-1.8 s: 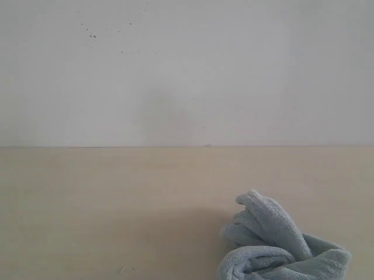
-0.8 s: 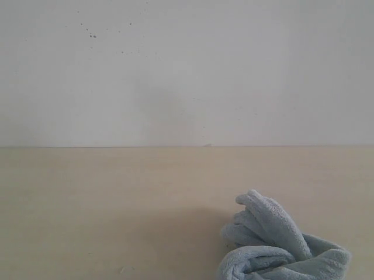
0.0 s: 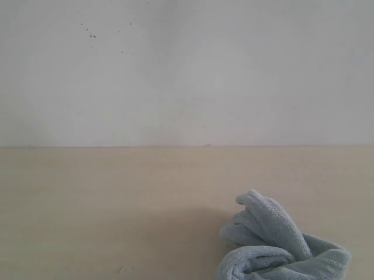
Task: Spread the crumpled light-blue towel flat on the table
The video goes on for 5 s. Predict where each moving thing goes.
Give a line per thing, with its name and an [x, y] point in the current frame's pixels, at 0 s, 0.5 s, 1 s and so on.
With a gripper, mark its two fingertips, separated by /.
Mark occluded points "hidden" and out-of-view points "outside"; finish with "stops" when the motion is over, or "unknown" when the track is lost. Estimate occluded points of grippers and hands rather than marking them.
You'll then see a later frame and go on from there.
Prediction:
light-blue towel: [282, 250] [284, 250] [284, 250] [283, 250] [283, 250] [283, 250] [277, 250] [235, 196] [163, 216] [123, 249] [120, 249]
robot's left gripper: outside [79, 190]/[81, 190] [7, 172]/[10, 173] [158, 258]/[159, 261] [189, 259]/outside [236, 205]/[255, 243] [238, 255]/[243, 275] [222, 137]/[224, 140] [56, 120]/[59, 123] [26, 235]/[29, 240] [61, 190]/[86, 220]
robot's right gripper: outside [330, 243]/[330, 243] [334, 243]/[334, 243] [324, 242]/[324, 242] [284, 243]/[298, 241] [279, 211]/[302, 206] [281, 211]/[305, 208] [281, 211]/[305, 208] [283, 208]/[307, 205] [238, 249]/[258, 251] [193, 179]/[210, 181]

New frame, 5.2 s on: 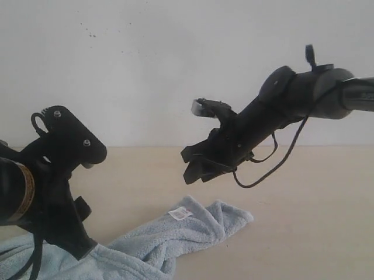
light-blue towel: [120, 249] [120, 249] [146, 245] [219, 238] [221, 254] [223, 258] [224, 255] [260, 249] [302, 246] [318, 229] [310, 257]
robot's left gripper: [57, 184]/[83, 213] [88, 200]/[119, 221] [134, 229]/[137, 231] [117, 222]/[119, 224] [71, 214]/[73, 216] [97, 205]/[99, 207] [68, 197]/[71, 198] [37, 179]/[40, 180] [62, 189]/[64, 190] [72, 182]/[74, 183] [61, 176]/[63, 177]
robot's right gripper: [184, 178]/[201, 176] [176, 218]/[192, 214] [202, 194]/[203, 194] [303, 169]/[304, 168] outside [354, 234]/[360, 237] [307, 165]/[307, 165] outside outside stops

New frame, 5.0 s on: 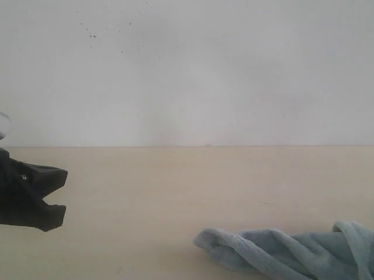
light-blue towel: [310, 257] [310, 257] [310, 257] [310, 257] [310, 257] [310, 257] [304, 254] [289, 248] [272, 267] [269, 271] [269, 271]
robot's left gripper: [61, 176]/[63, 177] [124, 191]/[126, 192] [122, 195]/[124, 196] [117, 199]/[119, 200] [120, 198]/[122, 199] [120, 198]/[121, 199] [120, 198]/[121, 199] [116, 200]/[118, 201] [75, 179]/[77, 180] stops
robot's right gripper: outside outside [353, 132]/outside outside [364, 173]/outside [348, 249]/outside [348, 245]/[352, 244] [296, 225]/[297, 224] outside outside outside

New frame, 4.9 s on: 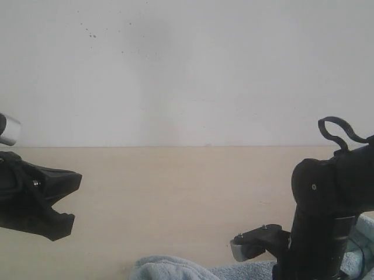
light-blue towel: [269, 271] [269, 271] [272, 271] [276, 271] stops
robot's left gripper: [76, 179]/[78, 180] [65, 184]/[67, 185] [61, 185]/[64, 186] [75, 198]/[77, 199] [100, 208]/[102, 210] [103, 206]/[105, 208] [121, 247]/[142, 268] [124, 258]/[153, 273] [75, 242]/[84, 245] [80, 232]/[82, 233] [126, 255]/[159, 277]
robot's right gripper: outside outside outside outside outside [315, 239]/[348, 220] [373, 261]/outside [255, 234]/[281, 242] outside outside [228, 210]/[231, 209]

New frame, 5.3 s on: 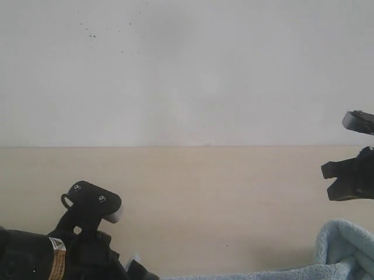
light-blue towel: [278, 271] [266, 269] [237, 262] [199, 252] [195, 254] stops
robot's left gripper: [117, 261]/outside outside [110, 218]/[112, 220] [66, 193]/[69, 195] [63, 195]/[66, 197] [64, 198]/[66, 200] [65, 220]/[67, 222] [30, 211]/[33, 212] [63, 203]/[65, 204] [73, 196]/[76, 197] [73, 196]/[76, 197]
robot's right gripper: [328, 194]/[332, 195] [322, 190]/[326, 191] [338, 215]/[342, 215] outside [317, 230]/[321, 231] outside [364, 269]/[369, 271] [361, 261]/[368, 262] outside outside outside

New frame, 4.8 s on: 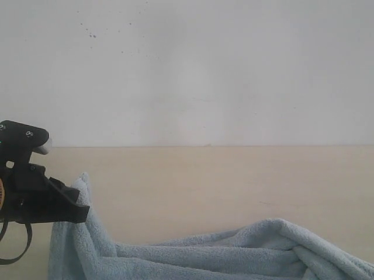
light-blue towel: [196, 256] [194, 255] [193, 254] [193, 254] [193, 254] [192, 248] [190, 233] [190, 221] [205, 225] [195, 245] [205, 242]
robot's left gripper: [73, 196]/[76, 197] [73, 196]/[76, 197] [72, 188]/[74, 189] [70, 189]/[73, 190] [73, 187]/[76, 188] [74, 187]/[76, 188] [19, 137]/[22, 138] outside outside [25, 170]/[27, 171] [73, 160]/[85, 168]

